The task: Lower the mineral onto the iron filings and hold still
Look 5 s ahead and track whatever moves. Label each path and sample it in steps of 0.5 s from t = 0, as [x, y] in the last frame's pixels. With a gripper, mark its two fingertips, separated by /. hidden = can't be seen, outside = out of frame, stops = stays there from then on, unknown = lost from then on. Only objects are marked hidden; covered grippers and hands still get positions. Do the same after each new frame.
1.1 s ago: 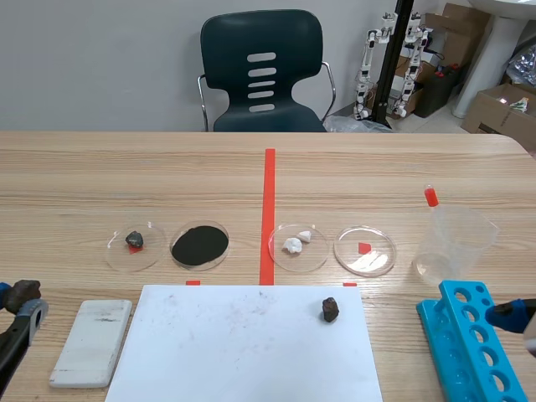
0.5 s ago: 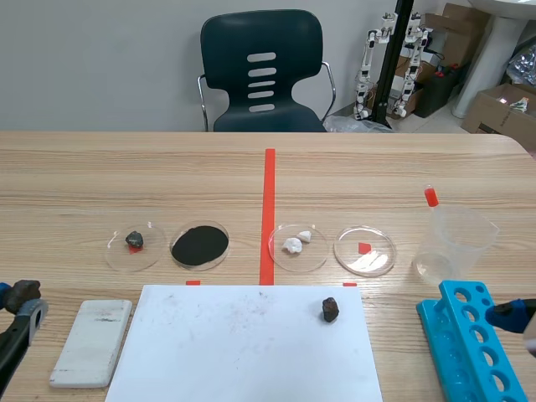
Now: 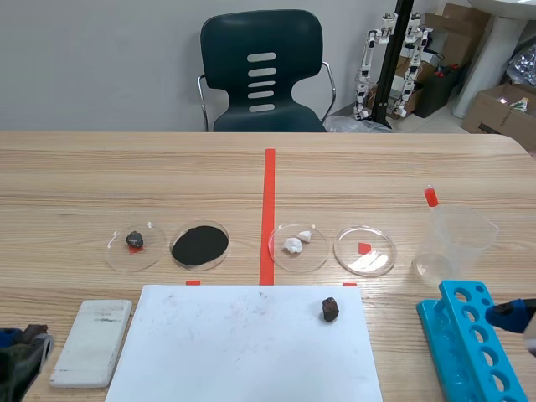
dark brown mineral: [32, 337] [101, 264] hidden hidden hidden hidden hidden [162, 212] [136, 244] [127, 292] [127, 290]
robot's left gripper: [22, 340]/[38, 343] [91, 269]/[104, 270] [170, 229]/[181, 229] [201, 232]/[211, 232] [197, 243]/[207, 243] [197, 242]/[206, 242] [188, 196]/[199, 197] [158, 214]/[170, 218] [133, 251]/[146, 261] [118, 297]/[131, 310] [118, 296]/[131, 308]

